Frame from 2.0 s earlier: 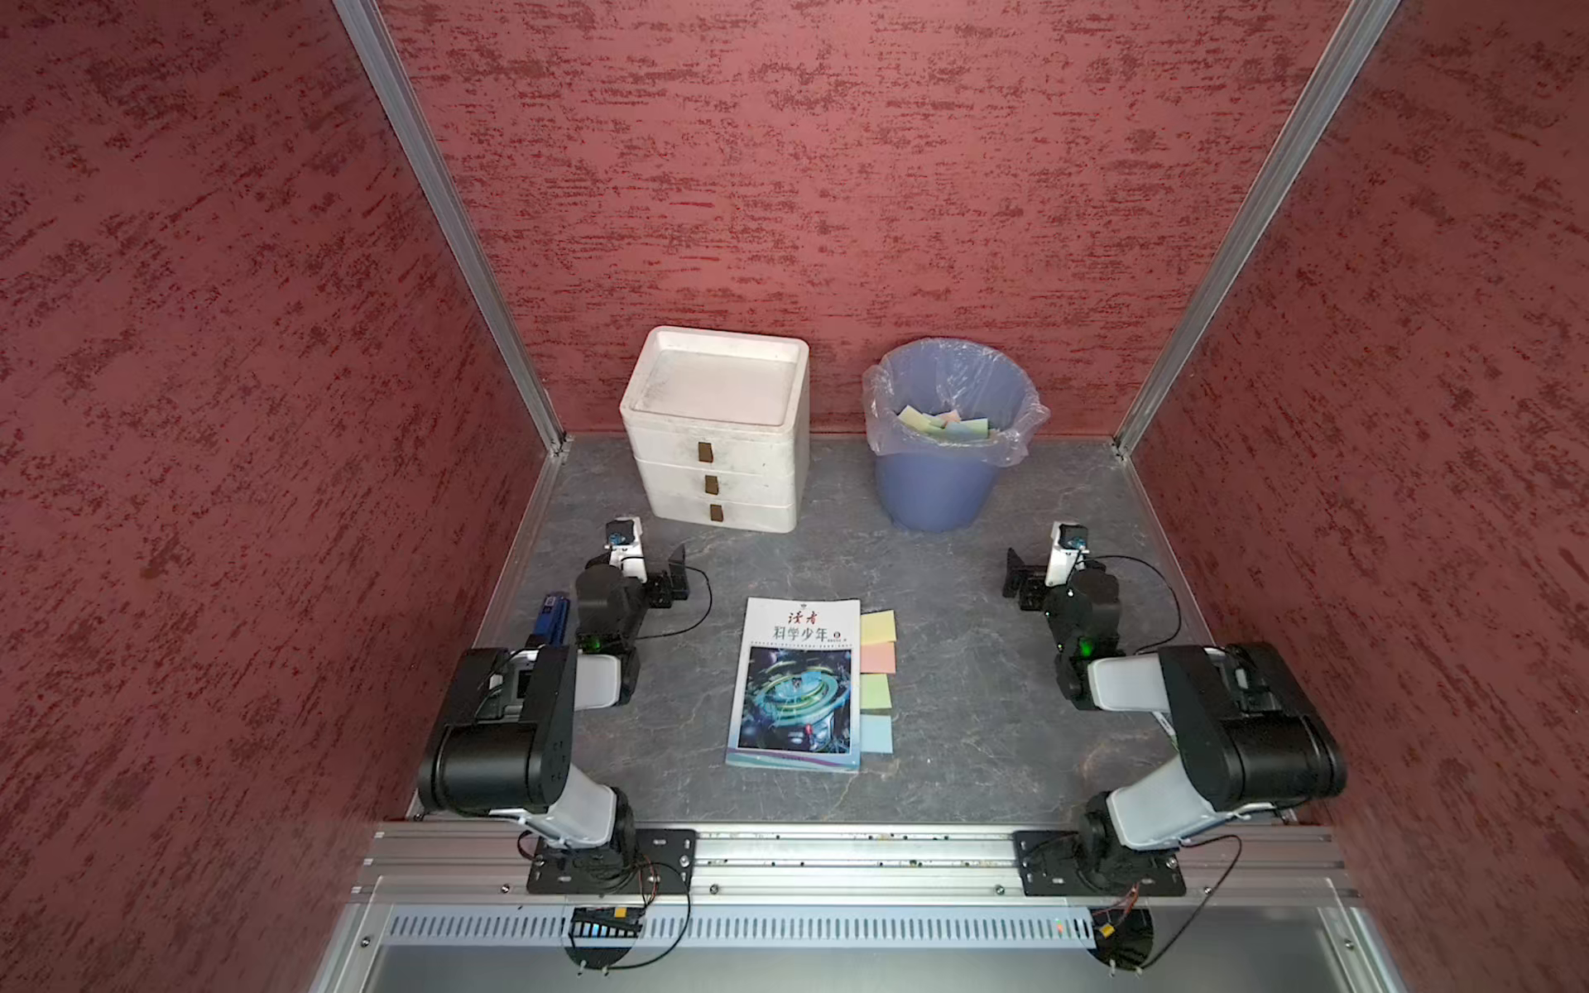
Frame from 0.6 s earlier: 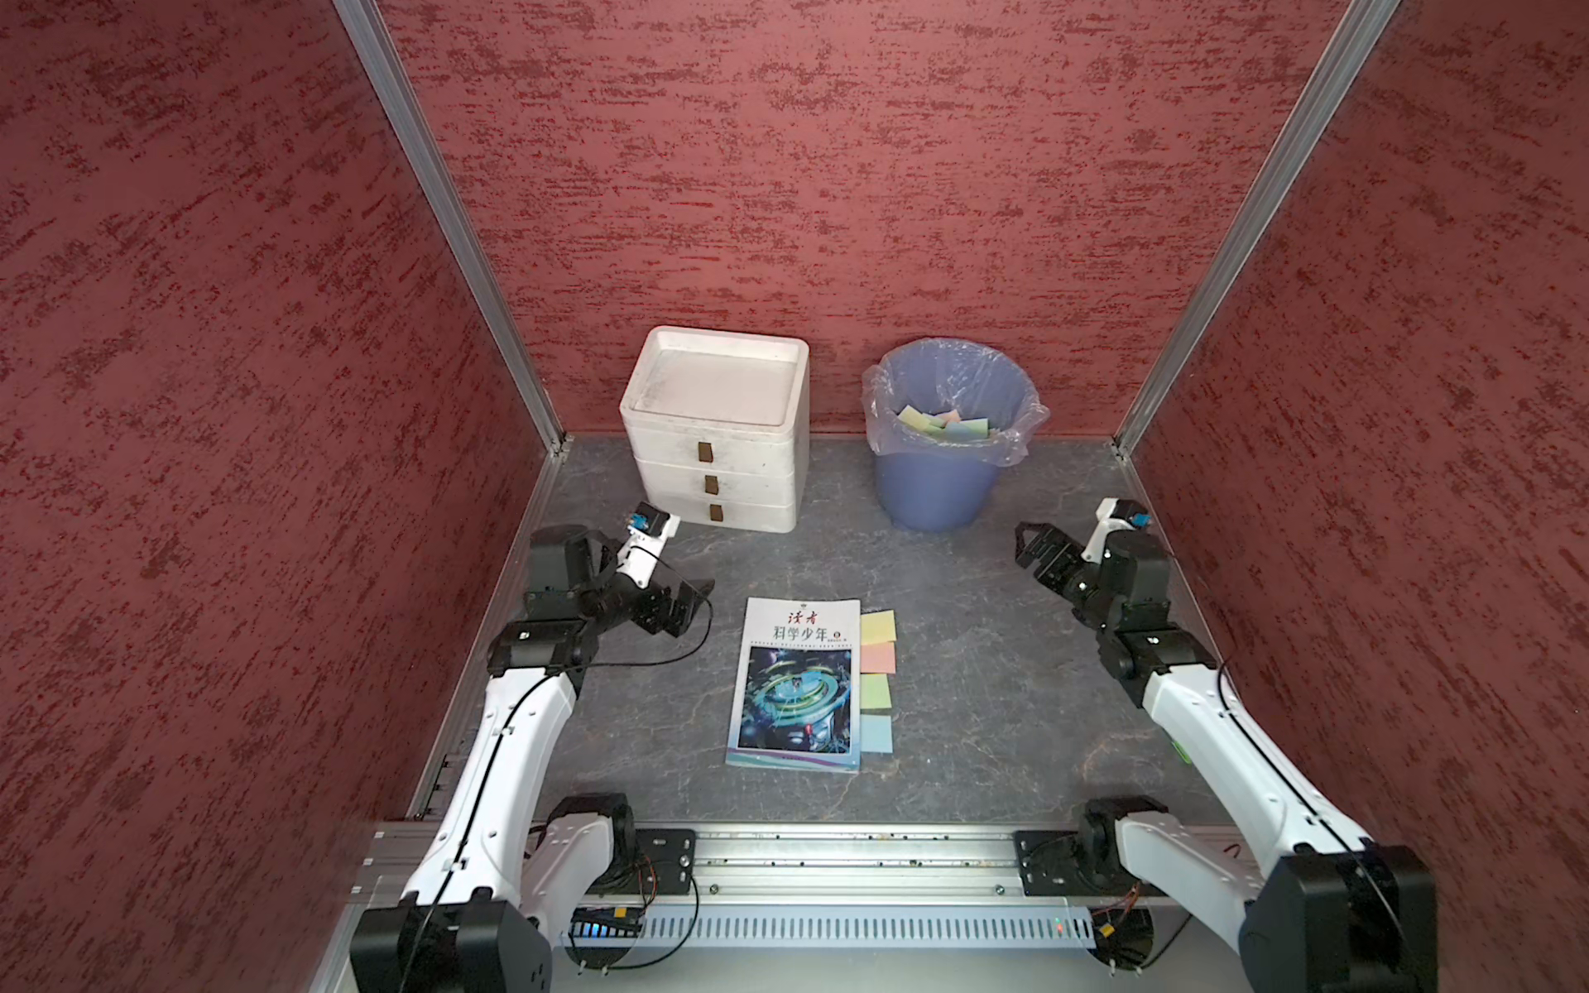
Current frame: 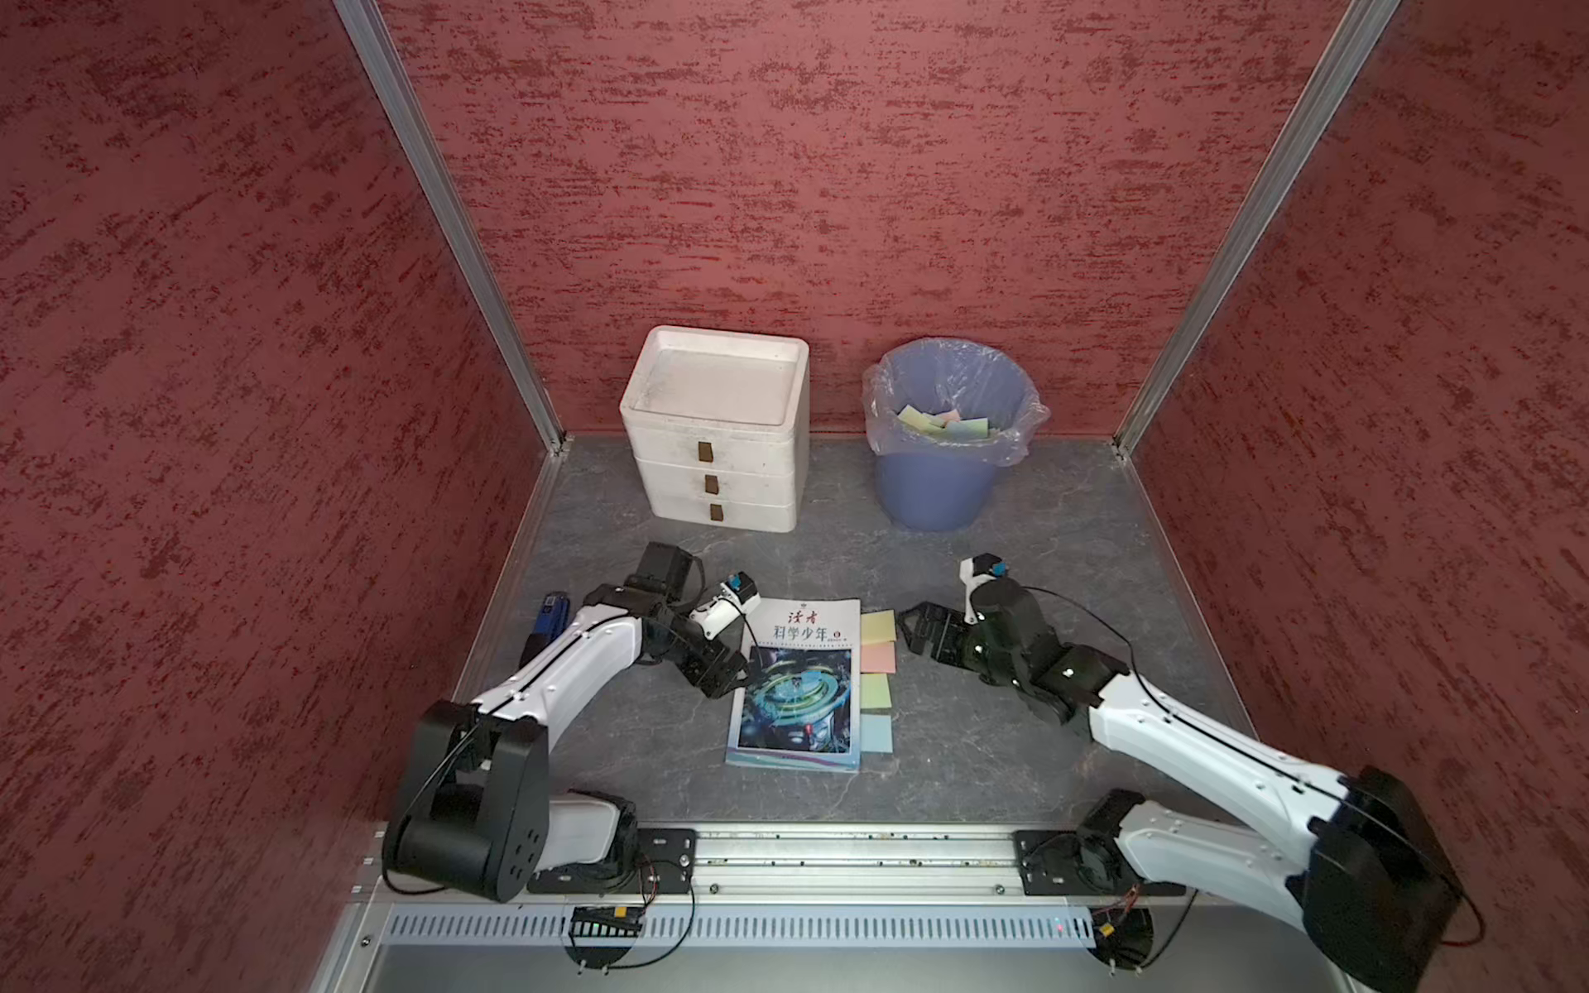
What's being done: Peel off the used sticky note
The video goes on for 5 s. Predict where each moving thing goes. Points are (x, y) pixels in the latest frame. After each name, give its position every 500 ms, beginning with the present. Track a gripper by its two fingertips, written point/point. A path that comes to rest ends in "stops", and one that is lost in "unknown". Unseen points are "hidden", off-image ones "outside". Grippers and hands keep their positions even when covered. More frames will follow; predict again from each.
magazine: (797, 685) (799, 685) (812, 691) (817, 693) (817, 693) (816, 690) (813, 688) (802, 686) (786, 686) (760, 690) (762, 690)
robot's left gripper: (718, 643)/(749, 679) (737, 670)/(752, 684) (754, 674)/(767, 687) (756, 678)/(764, 686) (756, 678)/(764, 686) (757, 679)/(762, 685) (753, 673)/(753, 673) (733, 639)/(733, 639) (672, 560)/(672, 560) (702, 597)/(702, 597) (714, 654)/(715, 654)
robot's right gripper: (899, 619)/(948, 633) (832, 618)/(879, 629) (835, 615)/(881, 628) (840, 621)/(885, 635) (832, 626)/(873, 639) (814, 634)/(856, 644) (780, 655)/(824, 659) (735, 644)/(784, 645) (704, 643)/(752, 645) (692, 654)/(736, 660) (817, 630)/(859, 644)

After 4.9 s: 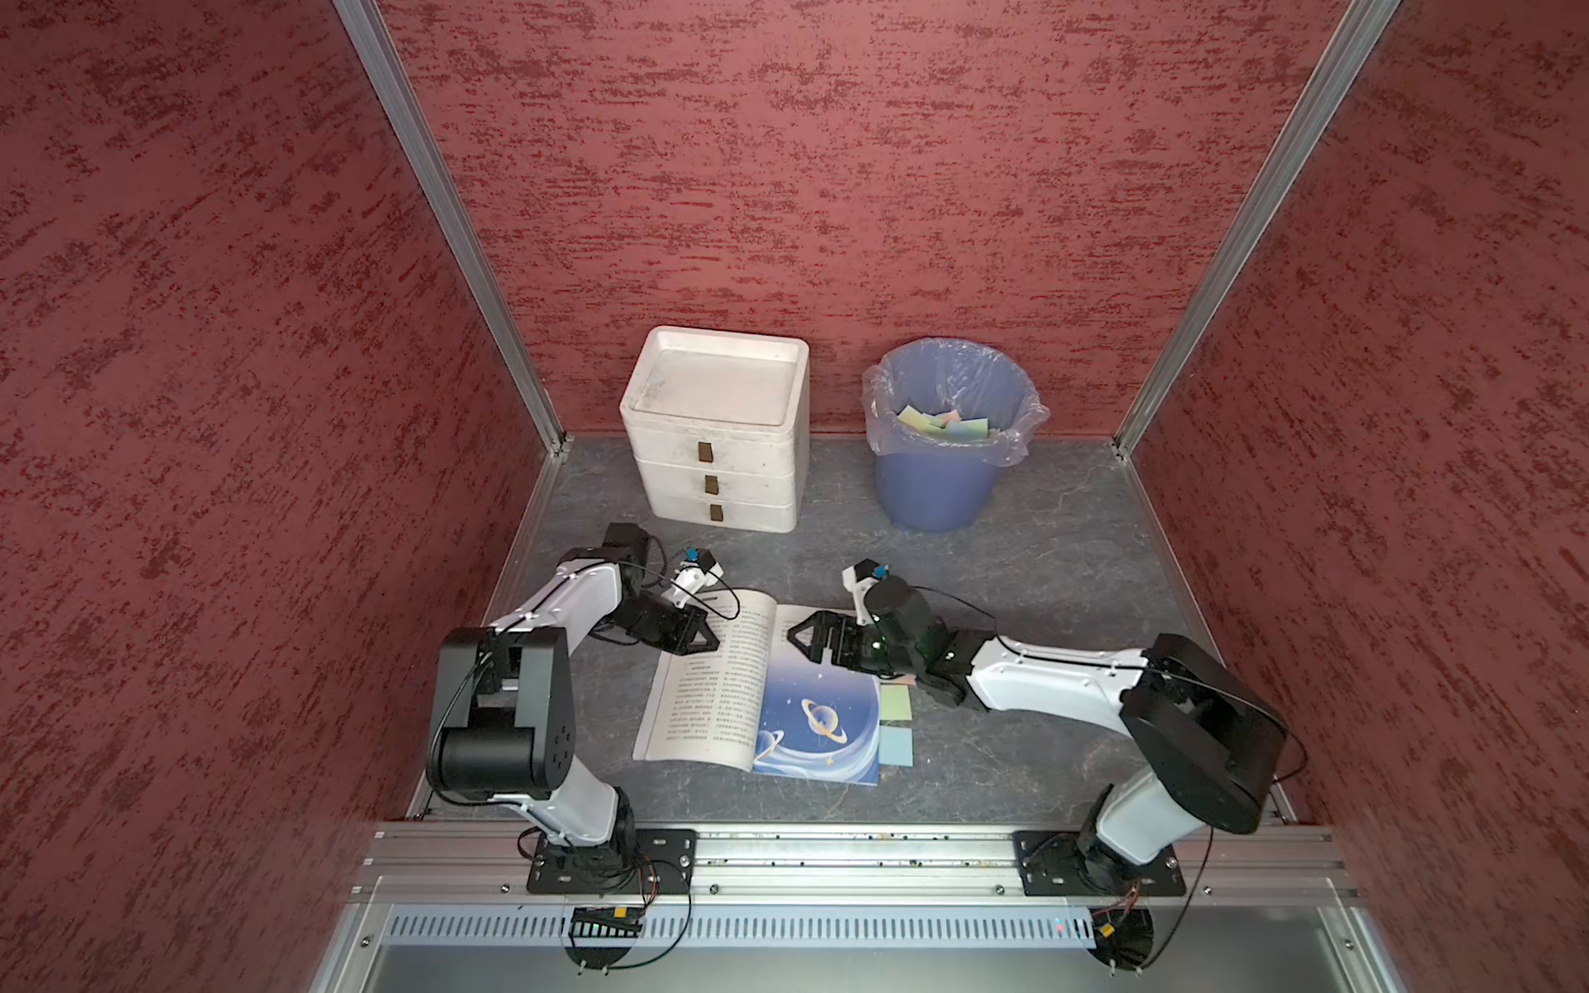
robot's left gripper: (715, 646)/(715, 646) (713, 663)/(713, 663) (711, 664)/(711, 664) (711, 664)/(712, 665) (711, 665)/(712, 665) (712, 665)/(712, 665) (714, 667)/(714, 667) (682, 636)/(682, 636) (662, 605)/(662, 605) (708, 631)/(709, 631) (788, 626)/(788, 626)
robot's right gripper: (790, 634)/(832, 645) (845, 627)/(888, 643) (841, 625)/(882, 641) (838, 624)/(879, 639) (839, 631)/(881, 646) (833, 624)/(874, 638) (799, 643)/(840, 652) (729, 644)/(773, 646) (701, 643)/(741, 649) (766, 636)/(805, 644) (909, 614)/(948, 632)

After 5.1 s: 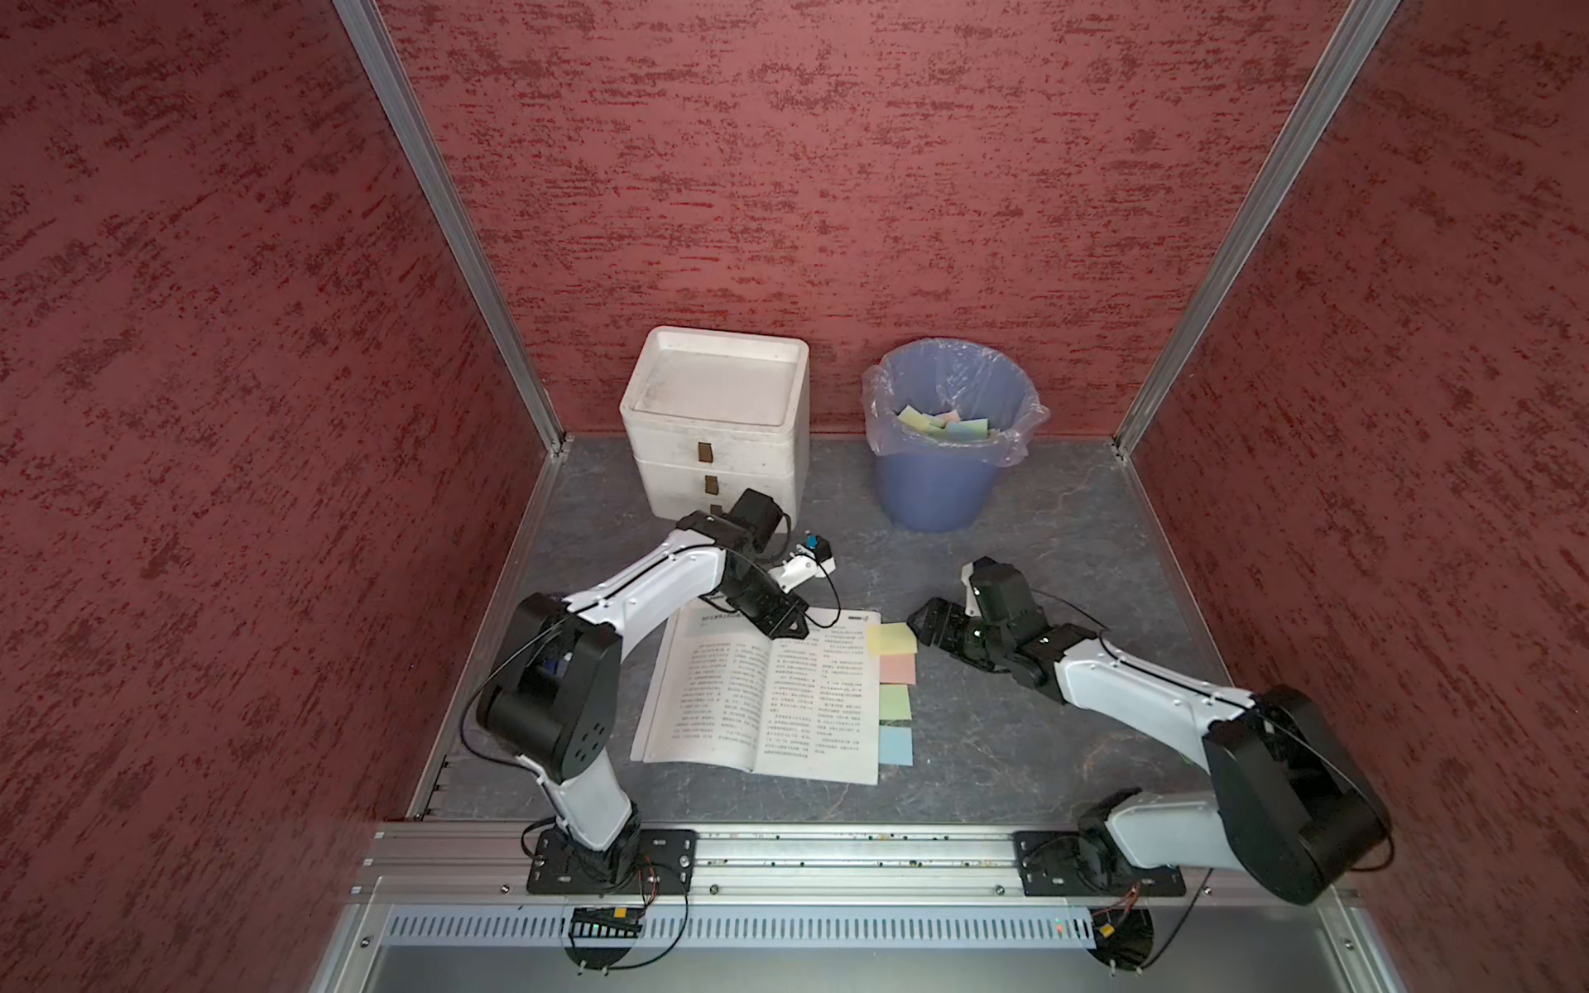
yellow sticky note: (894, 638) (894, 638) (891, 638) (885, 638) (880, 640) (881, 643) (891, 650) (906, 628) (925, 501) (927, 420) (924, 420)
robot's left gripper: (803, 633)/(803, 633) (840, 623)/(840, 623) (857, 625)/(857, 625) (855, 628)/(856, 628) (856, 628)/(856, 628) (859, 629)/(859, 630) (859, 630)/(859, 630) (850, 625)/(850, 625) (741, 597)/(763, 618) (710, 656)/(728, 674) (708, 658)/(725, 677)
robot's right gripper: (910, 620)/(947, 638) (894, 621)/(906, 627) (890, 618)/(895, 620) (884, 623)/(887, 624) (882, 628)/(884, 628) (874, 640)/(876, 639) (890, 649)/(892, 648) (908, 616)/(910, 615) (978, 420)/(981, 420) (959, 374)/(962, 374) (936, 358)/(985, 360)

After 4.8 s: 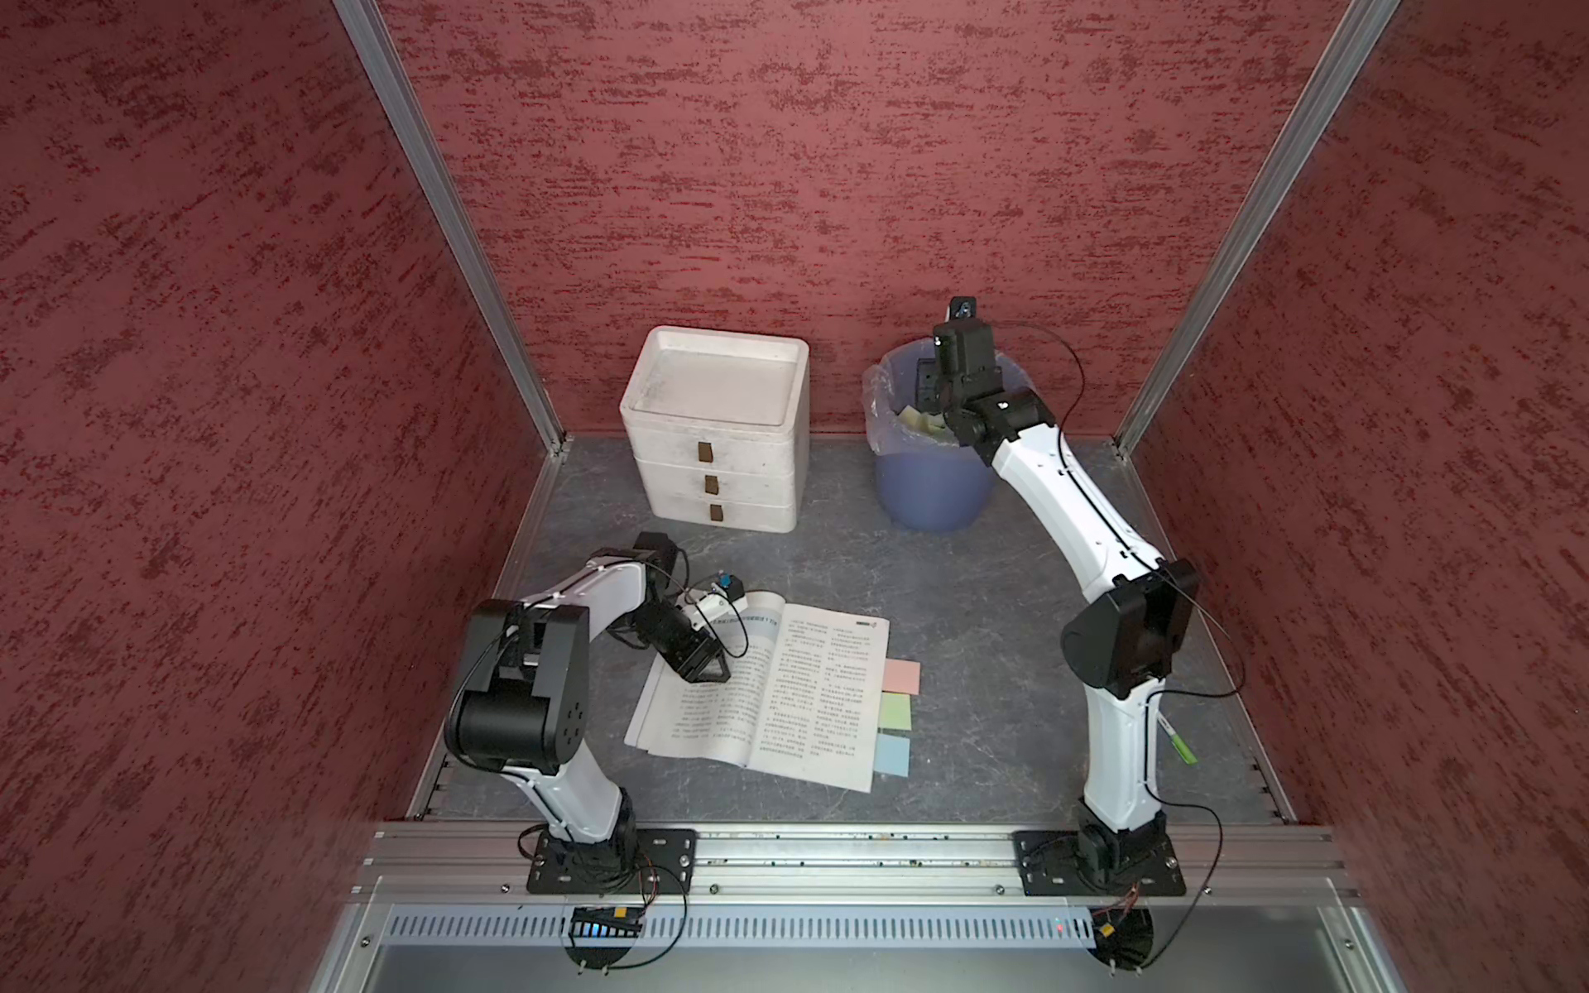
robot's left gripper: (709, 660)/(725, 679) (702, 654)/(719, 673) (695, 673)/(708, 687) (706, 690)/(717, 703) (718, 663)/(731, 674) (790, 628)/(801, 642) (831, 629)/(841, 640) (729, 635)/(741, 645) (724, 664)/(734, 675) (724, 664)/(734, 675) (719, 655)/(729, 663)
robot's right gripper: (937, 368)/(975, 370) (920, 409)/(972, 409) (860, 633)/(897, 630) (814, 690)/(849, 689) (819, 662)/(853, 666) (905, 631)/(943, 645) (913, 628)/(935, 644) (884, 635)/(908, 647) (867, 646)/(890, 658) (860, 642)/(883, 654) (824, 631)/(845, 641)

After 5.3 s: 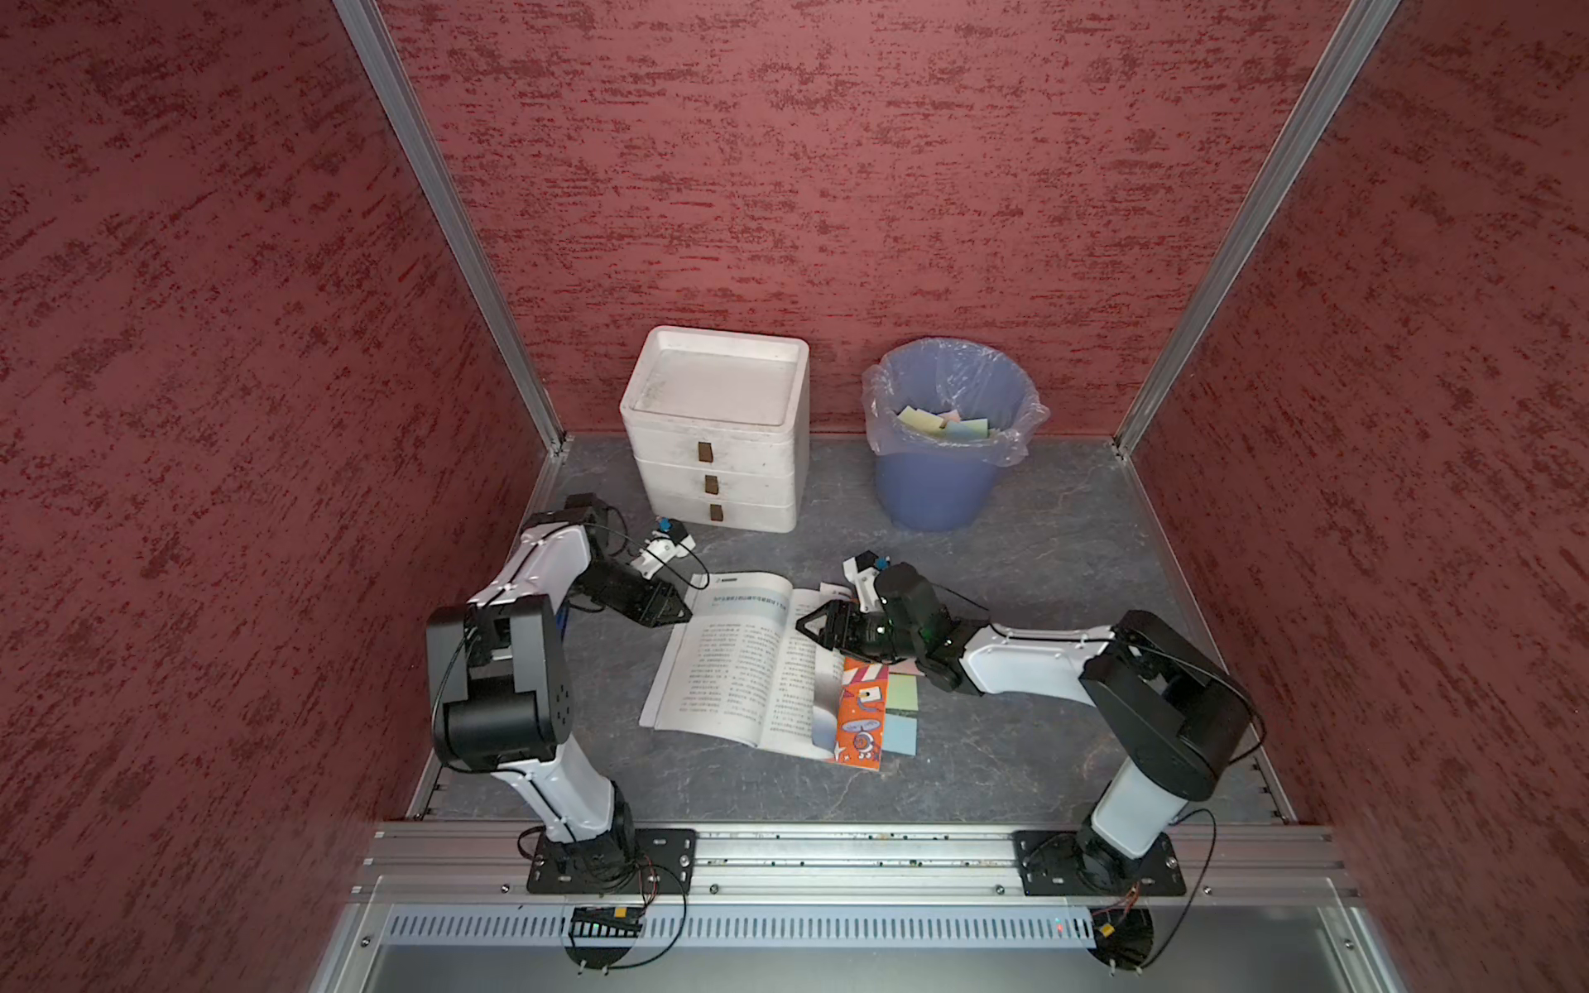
robot's left gripper: (678, 613)/(689, 618) (655, 608)/(665, 612) (674, 632)/(683, 637) (686, 641)/(696, 647) (697, 653)/(707, 660) (696, 655)/(706, 662) (638, 622)/(649, 626) (623, 615)/(635, 620) (655, 607)/(666, 613) (698, 643)/(708, 650) (691, 646)/(702, 654)
robot's right gripper: (798, 625)/(820, 634) (836, 661)/(864, 670) (840, 654)/(870, 661) (860, 646)/(892, 650) (856, 647)/(876, 651) (861, 647)/(863, 647) (788, 611)/(790, 611) (690, 600)/(732, 613) (713, 599)/(752, 612) (853, 634)/(893, 653) (849, 628)/(884, 645)

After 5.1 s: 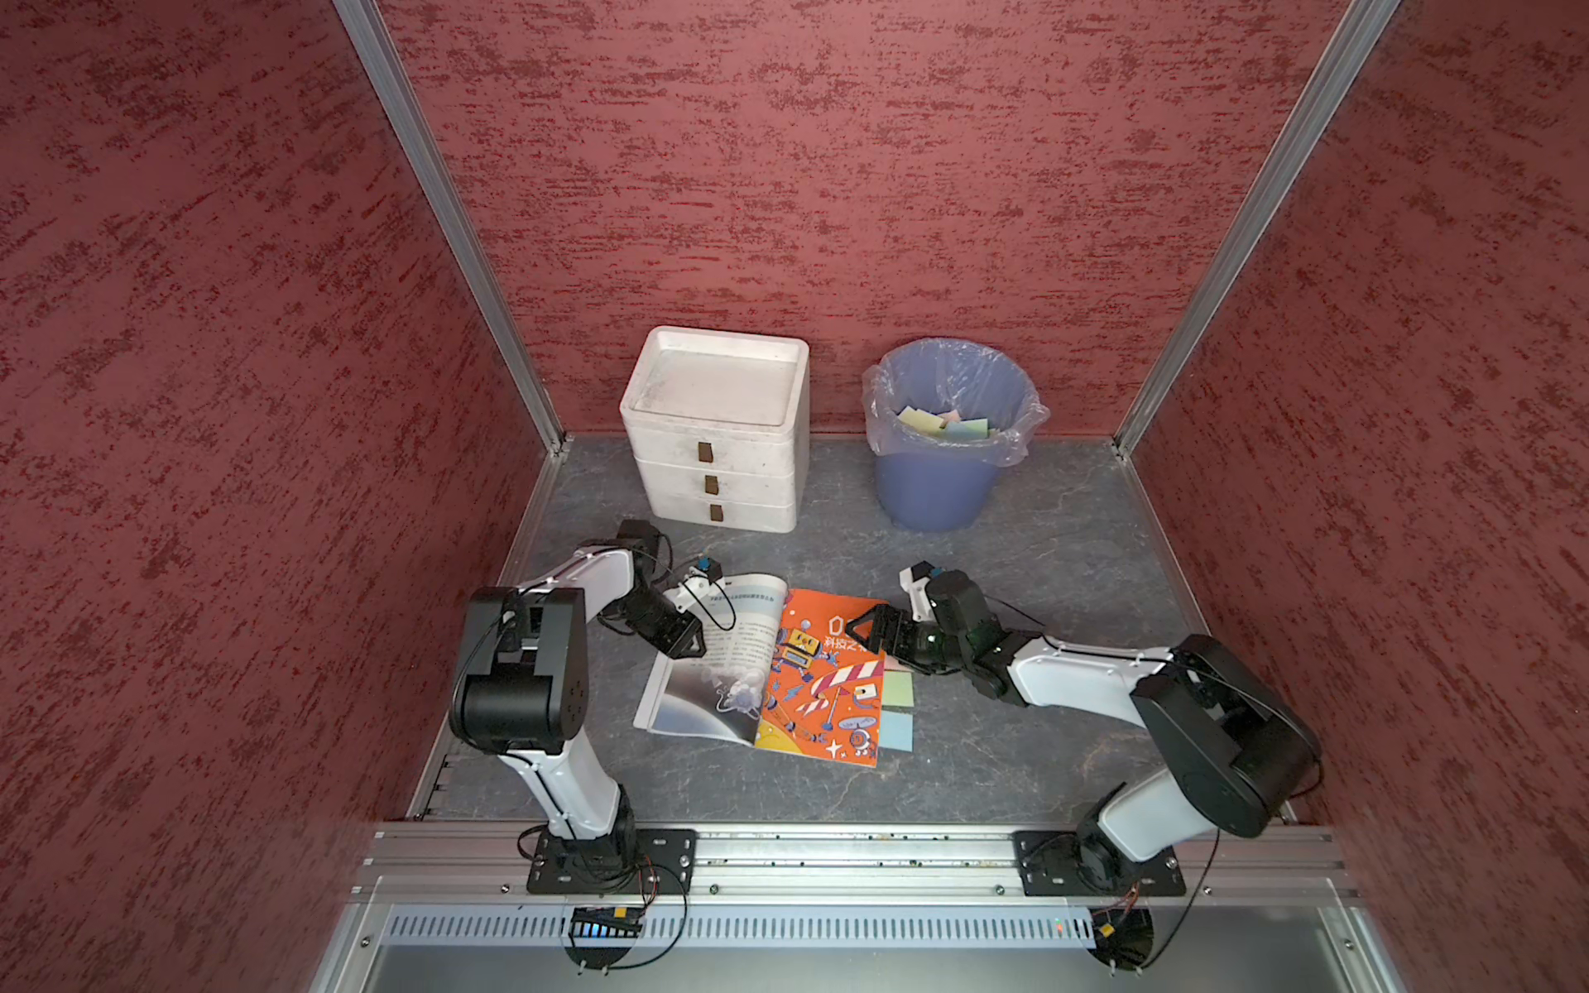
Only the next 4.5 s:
robot's left gripper: (691, 646)/(702, 654) (691, 646)/(702, 654) (691, 646)/(702, 654) (691, 646)/(702, 654) (691, 646)/(702, 654) (691, 646)/(702, 654) (690, 646)/(700, 654) (650, 625)/(661, 629) (705, 601)/(716, 611) (809, 624)/(820, 637)
robot's right gripper: (848, 627)/(883, 644) (854, 635)/(891, 653) (850, 637)/(884, 654) (844, 641)/(879, 656) (840, 641)/(875, 655) (819, 645)/(852, 658) (757, 628)/(791, 634) (715, 632)/(751, 639) (813, 610)/(861, 612) (912, 656)/(947, 668)

